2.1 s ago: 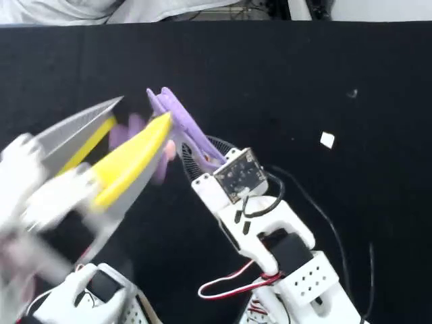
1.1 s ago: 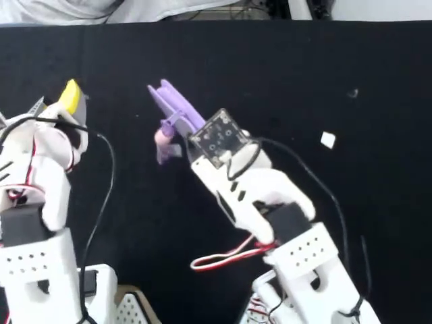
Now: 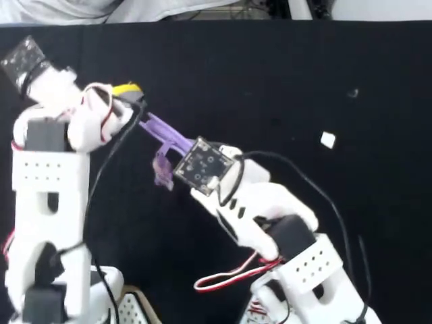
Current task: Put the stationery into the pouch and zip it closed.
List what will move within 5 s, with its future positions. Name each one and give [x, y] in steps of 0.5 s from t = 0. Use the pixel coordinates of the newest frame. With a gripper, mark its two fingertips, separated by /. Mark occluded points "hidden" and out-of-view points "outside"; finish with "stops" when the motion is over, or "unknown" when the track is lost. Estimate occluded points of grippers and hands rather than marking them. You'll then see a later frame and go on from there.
translucent purple zipper pouch: [180, 140] [180, 140] [180, 141] [180, 141] [177, 143] [175, 143] [174, 141] [172, 138] [169, 136] [166, 141] [164, 146]
left gripper: [142, 92]/[115, 118] [146, 90]/[114, 122] [192, 115]/[151, 140] [188, 115]/[146, 140] [168, 125]/[146, 141] [179, 122]/[149, 142] [182, 118]/[147, 140] [166, 122]/[144, 137] [150, 127]/[141, 134] [137, 129]/[134, 132] [133, 128]/[130, 131]
right gripper: [182, 147]/[190, 141] [182, 147]/[190, 141] [182, 146]/[189, 140] [182, 146]/[188, 140] [180, 149]/[187, 142] [179, 149]/[186, 143] [180, 150]/[191, 136] [181, 151]/[201, 127] [182, 152]/[211, 117] [186, 154]/[226, 115] [179, 172]/[223, 130]

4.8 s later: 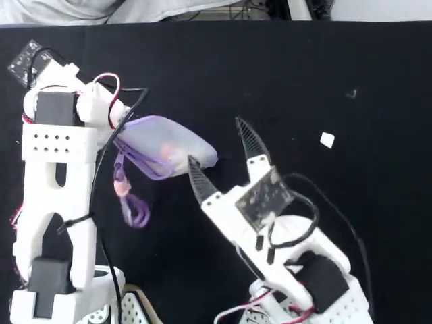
translucent purple zipper pouch: [164, 147] [165, 144] [159, 143] [159, 139] [156, 137] [155, 137] [152, 136] [153, 137] [156, 137] [159, 137] [163, 138]
left gripper: [132, 129]/[128, 132] [135, 126]/[132, 129] [132, 122]/[128, 125] [130, 120]/[126, 123] [126, 119]/[123, 122] [125, 119]/[122, 122] [122, 118]/[118, 122] [124, 119]/[121, 122] [128, 120]/[124, 123] [132, 121]/[129, 125] [139, 124]/[136, 127]
right gripper: [189, 155]/[237, 117] [164, 198]/[201, 150] [145, 208]/[168, 166] [154, 213]/[183, 161] [137, 232]/[164, 178] [124, 216]/[157, 173] [115, 204]/[145, 167] [112, 201]/[138, 166] [110, 200]/[134, 166] [108, 199]/[128, 167] [106, 193]/[124, 167]

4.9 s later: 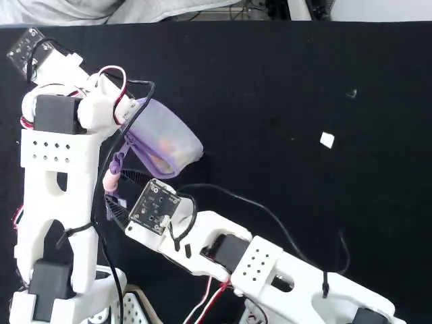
translucent purple zipper pouch: [162, 138] [165, 138] [165, 139] [166, 140] [166, 139] [167, 140] [166, 140] [162, 137] [151, 134] [149, 135] [148, 135]
left gripper: [138, 124]/[134, 127] [144, 124]/[141, 127] [144, 125]/[141, 128] [144, 126]/[141, 129] [144, 126]/[141, 129] [144, 126]/[141, 129] [143, 126]/[140, 129] [139, 124]/[136, 127] [127, 121]/[123, 124] [123, 121]/[120, 125] [121, 121]/[118, 124]
right gripper: [105, 195]/[120, 171] [113, 182]/[138, 154] [120, 181]/[147, 157] [126, 180]/[150, 157] [130, 178]/[151, 154] [133, 176]/[152, 151] [134, 173]/[147, 155] [135, 173]/[146, 159] [151, 165]/[163, 150] [185, 159]/[197, 145] [215, 151]/[226, 138]

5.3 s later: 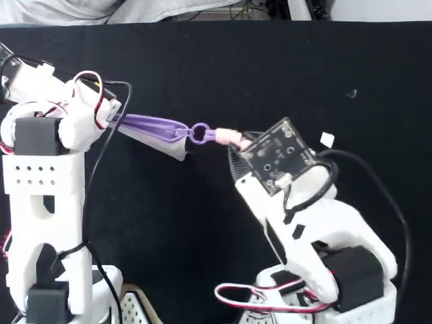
translucent purple zipper pouch: [149, 132] [146, 132] [141, 132] [147, 135] [156, 167] [165, 198] [163, 187] stops
left gripper: [122, 119]/[119, 123] [119, 118]/[116, 122] [117, 110]/[111, 122] [119, 72]/[100, 119] [76, 59]/[55, 115] [32, 46]/[10, 111] [51, 63]/[27, 122] [74, 76]/[48, 128] [82, 90]/[56, 130] [96, 122]/[73, 133] [98, 150]/[87, 154]
right gripper: [228, 144]/[238, 133] [253, 153]/[261, 143] [244, 156]/[252, 146] [246, 155]/[254, 145] [239, 155]/[246, 147] [231, 155]/[238, 149] [225, 147]/[236, 141] [227, 140]/[247, 131] [233, 128]/[259, 119] [242, 119]/[269, 113] [251, 130]/[269, 120]

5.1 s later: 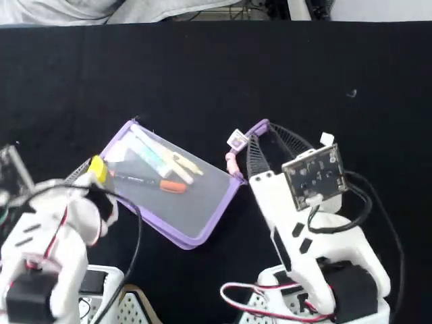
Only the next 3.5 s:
left gripper: [98, 155]/[90, 159] [76, 159]/[69, 163] [91, 177]/[83, 180] [103, 195]/[95, 197] [103, 210]/[96, 212] stops
right gripper: [252, 133]/[269, 122] [292, 129]/[308, 127] [282, 155]/[297, 153] [272, 180]/[286, 178] [268, 201]/[280, 198] [267, 209]/[279, 206] stops

